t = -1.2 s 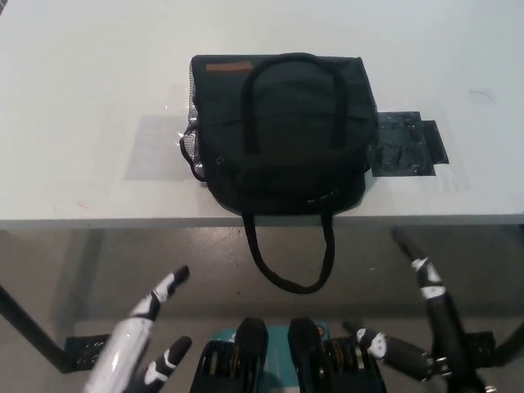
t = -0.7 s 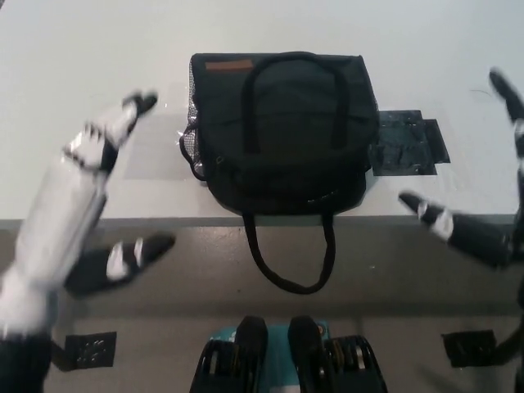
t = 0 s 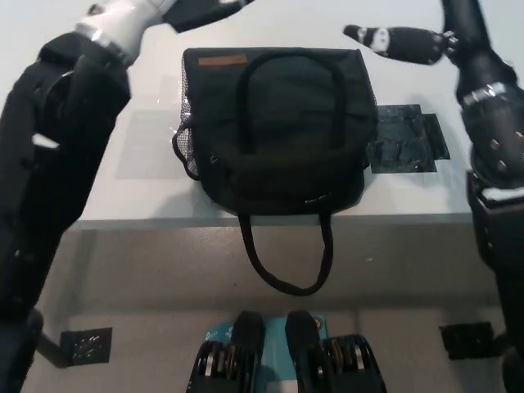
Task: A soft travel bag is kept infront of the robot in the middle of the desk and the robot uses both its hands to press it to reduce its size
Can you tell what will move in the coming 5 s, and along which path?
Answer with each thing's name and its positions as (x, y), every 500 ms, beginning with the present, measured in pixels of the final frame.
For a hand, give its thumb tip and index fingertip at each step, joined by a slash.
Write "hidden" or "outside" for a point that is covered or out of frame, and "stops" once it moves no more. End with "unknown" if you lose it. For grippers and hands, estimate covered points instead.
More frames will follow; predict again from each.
black soft travel bag: (280, 133) (280, 133) (280, 133) (280, 133) (280, 135) (281, 147) (282, 177) (281, 187) (280, 177) (280, 162) (278, 160)
left hand: (255, 0)/(221, 0) (276, 19)/(238, 0) (270, 30)/(234, 0) (287, 16)/(249, 0) (300, 44)/(261, 12) (287, 99)/(248, 61) (278, 146)/(241, 113) (276, 155)/(240, 119) (280, 127)/(244, 88) (284, 91)/(249, 47) outside
right hand: (345, 30)/(434, 0) (297, 35)/(362, 0) (277, 48)/(329, 0) (277, 48)/(328, 1) (277, 63)/(324, 8) (275, 106)/(308, 39) (274, 154)/(307, 87) (274, 164)/(309, 97) (274, 142)/(309, 72) (273, 111)/(310, 38) outside

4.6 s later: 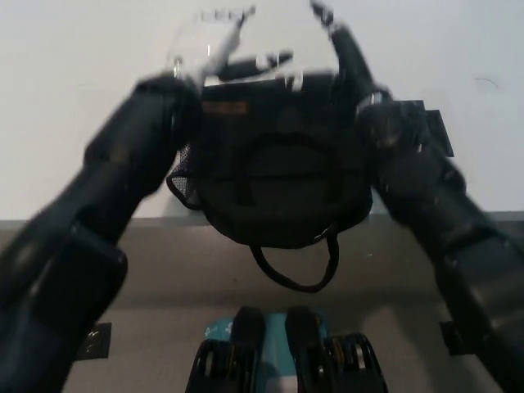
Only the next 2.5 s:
left hand: (292, 56)/(254, 9) outside (287, 18)/(250, 0) (249, 229)/(232, 160) (172, 353)/(163, 268) (162, 371)/(165, 300)
right hand: (274, 83)/(313, 2) outside (310, 0)/(382, 0) (370, 184)/(423, 93) (376, 328)/(440, 233) (338, 380)/(397, 276)

